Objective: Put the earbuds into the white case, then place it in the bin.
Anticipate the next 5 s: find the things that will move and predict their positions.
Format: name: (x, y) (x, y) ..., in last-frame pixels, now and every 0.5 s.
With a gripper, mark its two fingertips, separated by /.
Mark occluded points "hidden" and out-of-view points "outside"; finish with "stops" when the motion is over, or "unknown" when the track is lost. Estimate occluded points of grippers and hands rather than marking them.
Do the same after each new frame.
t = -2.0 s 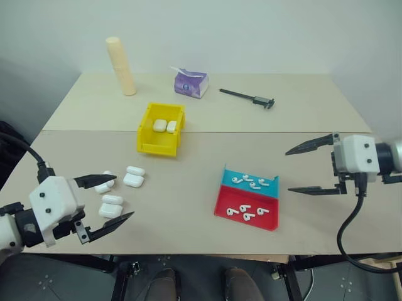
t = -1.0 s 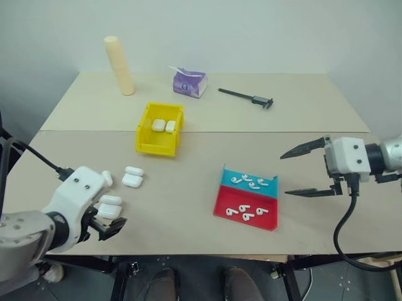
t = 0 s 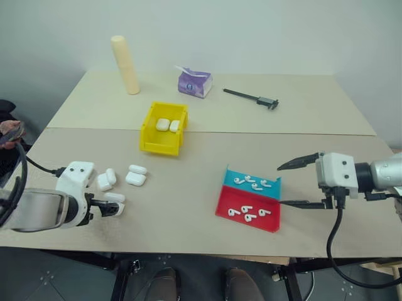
white earbud charging case: (112, 206) (112, 206) (112, 206) (114, 205) (117, 190) (144, 176) (170, 181) (188, 184) (193, 186) stops
left gripper: (85, 204)/(118, 208) (93, 209)/(123, 212) (101, 208)/(127, 209) (103, 208)/(126, 210) (106, 194)/(128, 198) (135, 173)/(155, 185) (166, 172)/(181, 191) (187, 170)/(199, 195) (192, 171)/(203, 197) (191, 172)/(203, 197) (190, 174)/(202, 199)
right gripper: (277, 169)/(278, 202) (275, 167)/(276, 199) (275, 166)/(275, 199) (275, 166)/(275, 198) (277, 156)/(276, 189) (273, 160)/(272, 191) (269, 180)/(268, 207) (264, 195)/(264, 219) (266, 201)/(265, 221) (264, 202)/(264, 221) (263, 205)/(263, 219)

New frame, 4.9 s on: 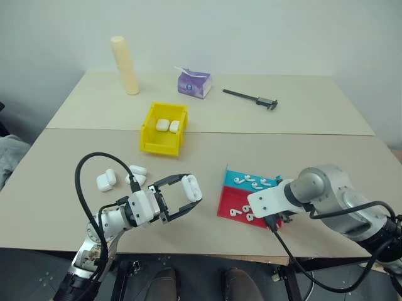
white earbud charging case: (192, 188) (192, 187) (194, 175) (199, 171) (205, 172) (207, 171) (206, 173) (204, 176) (179, 206) (183, 210) (185, 211)
white earbud: hidden hidden hidden (260, 126) (236, 123) (215, 150) (211, 158) (207, 166) (182, 199) (185, 203) (187, 204)
left gripper: (190, 174)/(202, 199) (190, 173)/(202, 198) (192, 161)/(206, 186) (197, 157)/(213, 186) (204, 157)/(219, 191) (207, 156)/(222, 189) (205, 159)/(220, 191) (203, 161)/(217, 193) (178, 193)/(189, 221) (182, 197)/(193, 224) (184, 197)/(194, 225)
right gripper: (264, 204)/(263, 220) (262, 208)/(262, 216) (258, 200)/(258, 207) (259, 138)/(256, 147) (237, 117)/(232, 129) (215, 144)/(212, 157) (219, 150)/(217, 166) (223, 156)/(222, 175) (250, 157)/(251, 169) (259, 167)/(262, 178) (259, 174)/(262, 183)

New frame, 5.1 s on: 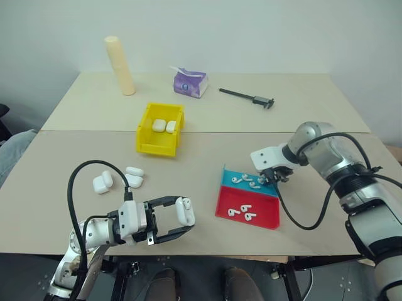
white earbud charging case: (185, 211) (185, 211) (185, 211) (185, 212) (186, 213) (185, 213) (192, 184) (212, 168) (222, 162) stops
white earbud: (187, 204) (187, 204) (187, 204) (187, 205) (188, 206) (187, 206) (194, 176) (214, 160) (224, 154) stops
white earbud: (264, 182) (264, 182) (264, 182) (264, 182) (264, 182) (263, 182) (260, 130) (267, 127) (237, 148) (231, 160) (228, 166)
left gripper: (184, 198)/(195, 225) (183, 198)/(193, 225) (183, 198)/(193, 225) (183, 198)/(193, 225) (185, 199)/(195, 226) (184, 199)/(194, 226) (190, 170)/(203, 198) (210, 153)/(225, 185) (220, 149)/(236, 180) stops
right gripper: (259, 176)/(262, 184) (259, 177)/(261, 185) (258, 177)/(261, 185) (258, 178)/(261, 186) (259, 179)/(261, 186) (259, 178)/(261, 185) (258, 127)/(256, 135) (271, 119)/(266, 129) (239, 140)/(236, 150) (231, 153)/(227, 162) (229, 159)/(225, 169)

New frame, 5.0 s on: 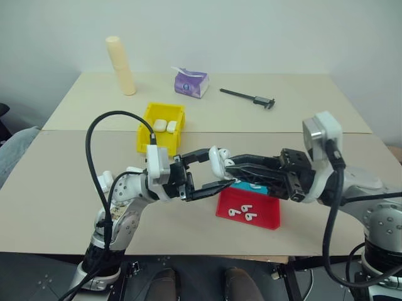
white earbud charging case: (222, 163) (219, 164) (223, 163) (223, 162) (223, 162) (224, 163) (223, 163) (225, 166) (229, 168) (226, 158) (215, 133)
white earbud: (224, 154) (220, 156) (225, 156) (224, 155) (224, 155) (225, 156) (225, 156) (227, 159) (232, 162) (234, 163) hidden
white earbud: (228, 166) (225, 173) (229, 173) (229, 172) (229, 171) (231, 170) (229, 171) (230, 173) (234, 176) (236, 175) hidden
left gripper: (220, 150)/(236, 180) (217, 151)/(231, 179) (220, 150)/(236, 179) (220, 150)/(235, 178) (220, 150)/(235, 178) (221, 151)/(235, 179) (221, 152)/(235, 180) (223, 153)/(236, 182) (228, 156)/(238, 184) (222, 146)/(235, 172) (208, 124)/(224, 145)
right gripper: (229, 159)/(225, 169) (238, 154)/(237, 166) (244, 156)/(242, 169) (241, 174)/(241, 177) (234, 177)/(234, 181) (236, 172)/(235, 176) (237, 172)/(236, 175) (233, 152)/(233, 155) (214, 144)/(214, 148) (219, 145)/(219, 149) (246, 116)/(246, 120)

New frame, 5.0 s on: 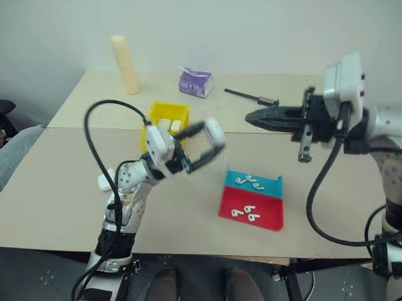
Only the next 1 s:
white earbud charging case: (215, 133) (162, 117) (165, 125)
left gripper: (208, 124)/(224, 145) (154, 115)/(170, 113) (153, 113)/(177, 108)
right gripper: (246, 116)/(246, 120) (249, 142)/(250, 145) (249, 147)/(250, 149)

